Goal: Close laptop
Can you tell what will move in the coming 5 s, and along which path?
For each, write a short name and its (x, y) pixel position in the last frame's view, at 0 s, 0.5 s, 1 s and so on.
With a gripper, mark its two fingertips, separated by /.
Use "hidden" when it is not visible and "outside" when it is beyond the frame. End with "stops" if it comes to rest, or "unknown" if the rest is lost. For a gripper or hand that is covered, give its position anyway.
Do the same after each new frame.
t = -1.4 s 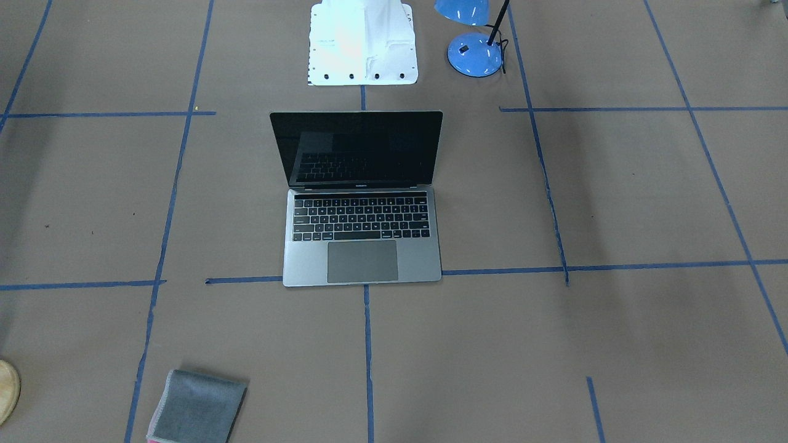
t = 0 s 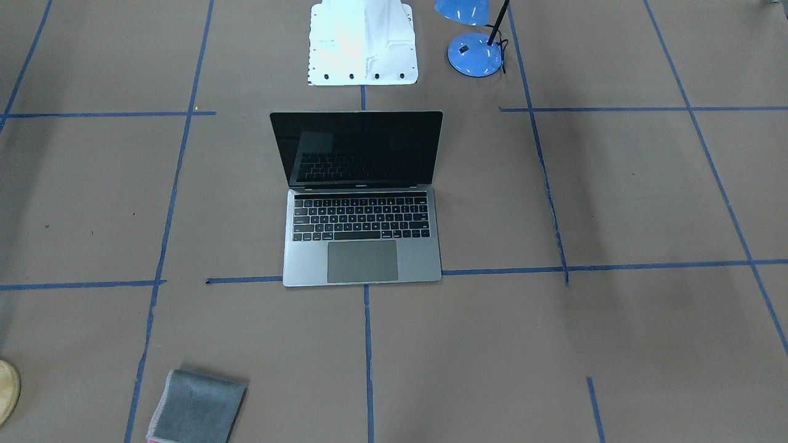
robot's left gripper: outside outside outside outside outside/(754, 140) (680, 121)/(636, 115) (570, 106)/(531, 100) (466, 90)/(455, 88) (423, 68)/(422, 68) (400, 69)/(399, 69) (402, 82)/(402, 82)
robot's right gripper: outside outside outside outside outside outside (26, 128)/outside (123, 107)/(87, 111) (179, 66)/(167, 69) (241, 59)/(241, 59) (284, 85)/(284, 85)

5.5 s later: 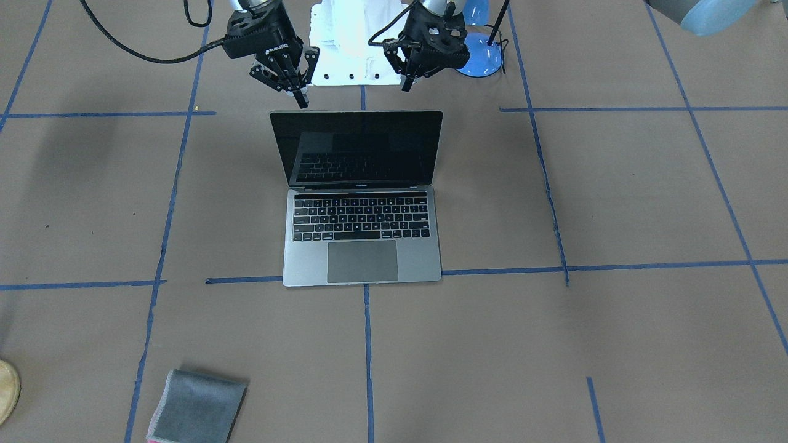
grey laptop: (359, 197) (359, 197) (360, 209) (361, 224) (361, 231) stops
robot's left gripper: (402, 91)/(401, 91) (401, 108)/(401, 108) (408, 131)/(407, 131) (409, 150)/(409, 150) (404, 174)/(403, 174) (402, 212)/(402, 212) (404, 232)/(403, 232) (401, 247)/(400, 247) (400, 263)/(399, 263) (405, 267)/(405, 267) (406, 266)/(404, 266)
robot's right gripper: (308, 110)/(308, 110) (310, 122)/(310, 122) (308, 136)/(308, 136) (303, 165)/(303, 165) (300, 195)/(300, 195) (299, 212)/(299, 212) (309, 238)/(309, 238) (311, 256)/(311, 256) (309, 258)/(309, 258) (299, 255)/(293, 256) (269, 254)/(226, 256)

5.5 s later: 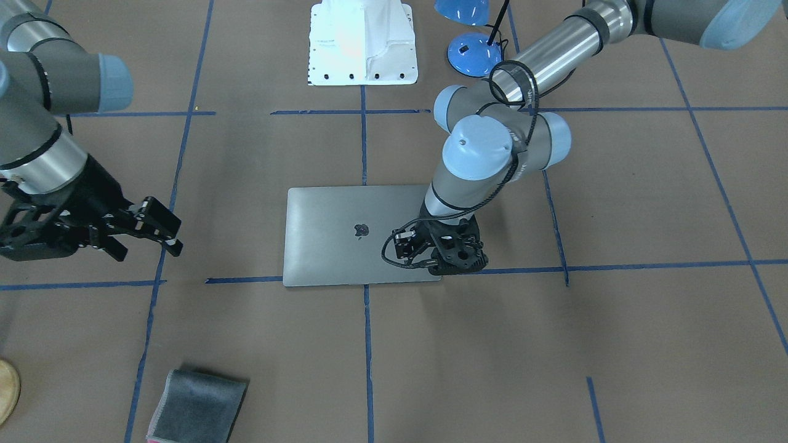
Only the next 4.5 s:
robot's left gripper: (429, 266)/(406, 268) (536, 243)/(490, 246) (669, 212)/(617, 212) outside/(761, 184) outside outside outside outside stops
robot's right gripper: (187, 252)/(136, 257) (77, 205)/(21, 214) outside outside outside outside outside outside outside outside

